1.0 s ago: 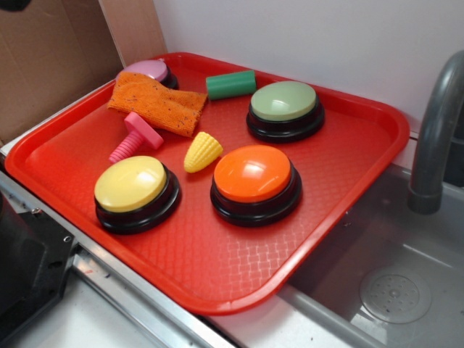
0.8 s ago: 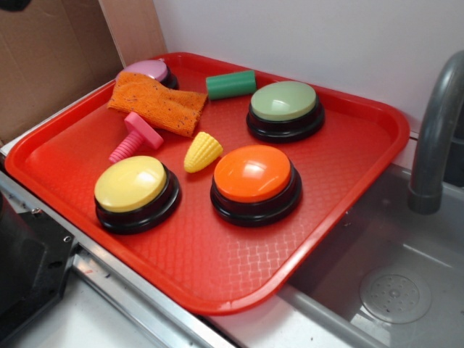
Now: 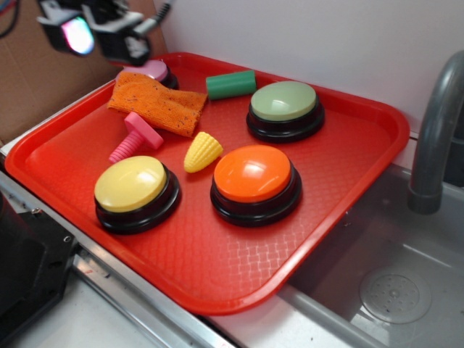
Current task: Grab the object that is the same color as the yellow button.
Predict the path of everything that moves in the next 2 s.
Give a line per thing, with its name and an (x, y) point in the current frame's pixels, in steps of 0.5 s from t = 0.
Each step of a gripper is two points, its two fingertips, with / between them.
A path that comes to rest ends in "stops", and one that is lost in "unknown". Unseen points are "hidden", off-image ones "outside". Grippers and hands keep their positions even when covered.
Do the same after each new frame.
yellow toy corn: (202, 152) (202, 152) (202, 152) (194, 149) (185, 145)
robot's right gripper: (90, 63)/(136, 69) (164, 112)/(216, 115) (188, 143)/(240, 137) (191, 157)/(240, 154) (193, 159)/(232, 159)

